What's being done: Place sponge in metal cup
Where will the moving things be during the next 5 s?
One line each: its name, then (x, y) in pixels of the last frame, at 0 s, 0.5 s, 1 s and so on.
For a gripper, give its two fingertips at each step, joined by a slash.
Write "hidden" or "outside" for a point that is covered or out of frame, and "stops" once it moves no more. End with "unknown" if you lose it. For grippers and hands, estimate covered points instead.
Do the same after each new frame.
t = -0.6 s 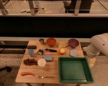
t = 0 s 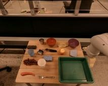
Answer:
robot's right gripper: (90, 65)/(83, 49) (90, 65)/(83, 49) (90, 65)/(83, 49) (88, 64)/(82, 51) (83, 64)/(77, 52) (79, 65)/(73, 52) (75, 66)/(69, 53) (70, 67)/(64, 55) (66, 67)/(60, 55) (63, 67)/(56, 55) (59, 66)/(52, 55)

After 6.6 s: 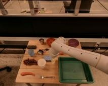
robot's right gripper: (52, 63)/(46, 53) (51, 64)/(45, 54) (50, 64)/(44, 55) (50, 64)/(44, 54) (50, 63)/(44, 54) (50, 62)/(46, 53) (50, 62)/(47, 52) (51, 62)/(49, 53) (51, 63)/(49, 54) (51, 63)/(49, 55) (52, 63)/(50, 55)

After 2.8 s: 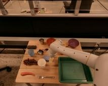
blue sponge: (48, 59) (48, 58) (48, 58) (47, 58) (47, 57) (47, 57) (47, 57) (47, 57) (46, 56) stops
robot's right gripper: (50, 62)/(46, 52) (50, 62)/(48, 53) (51, 63)/(49, 53) (52, 63)/(50, 54) (51, 62)/(49, 56) (52, 63)/(50, 56) (51, 61)/(51, 59) (51, 60)/(51, 60) (52, 59)/(52, 58) (51, 58)/(51, 57) (50, 57)/(50, 56)

